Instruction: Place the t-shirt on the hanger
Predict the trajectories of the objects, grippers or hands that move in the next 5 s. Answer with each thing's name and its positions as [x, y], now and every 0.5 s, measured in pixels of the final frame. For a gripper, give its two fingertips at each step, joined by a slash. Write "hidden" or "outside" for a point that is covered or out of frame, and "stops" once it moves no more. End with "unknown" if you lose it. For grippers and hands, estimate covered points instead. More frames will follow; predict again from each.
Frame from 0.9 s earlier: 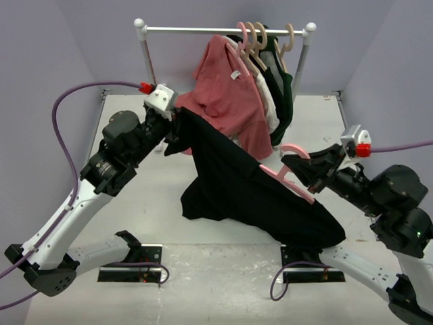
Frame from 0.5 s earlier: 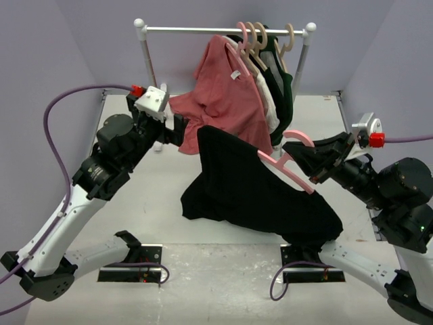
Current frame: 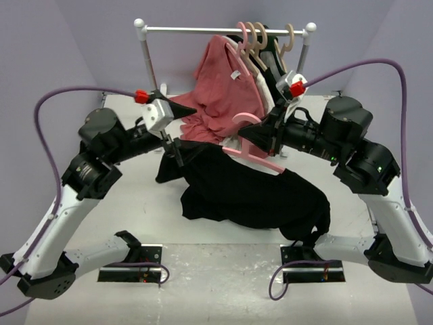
black t-shirt: [247, 191] [243, 192] [237, 188] [225, 191] [225, 191] [229, 189] [223, 169] [208, 132] [205, 125] stops
pink plastic hanger: [250, 148] [244, 150] [238, 148] [230, 168] [231, 161] [230, 151] [221, 112] [210, 56] [207, 52] [198, 49] [194, 51]
robot's left gripper: [198, 111]/[212, 142] [235, 148]/[233, 157] [228, 154]/[228, 155] [218, 168]/[217, 169] [218, 169]/[217, 170] [207, 118]/[216, 148] [102, 126]/[131, 130] [115, 157]/[143, 157] [121, 158]/[148, 160] [124, 158]/[151, 161] [128, 158]/[155, 162]
robot's right gripper: [241, 130]/[241, 129] [233, 133]/[234, 132] [237, 154]/[245, 136] [267, 183]/[274, 169] [262, 190]/[263, 185] [260, 180]/[261, 178] [247, 165]/[248, 164] [217, 94]/[220, 94] [211, 87]/[213, 87] [200, 82]/[202, 82] [199, 82]/[201, 82]

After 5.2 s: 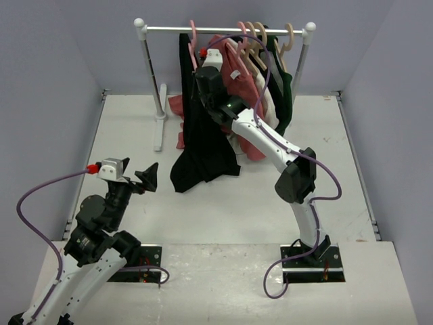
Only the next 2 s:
robot's left gripper: [129, 158]/[156, 162] [129, 158]/[156, 161] [109, 166]/[136, 158] [97, 175]/[122, 161] [100, 173]/[125, 161]
robot's right gripper: [197, 86]/[199, 86] [189, 95]/[213, 95] [236, 111]/[264, 109] [285, 154]/[314, 154] [287, 166]/[315, 171]

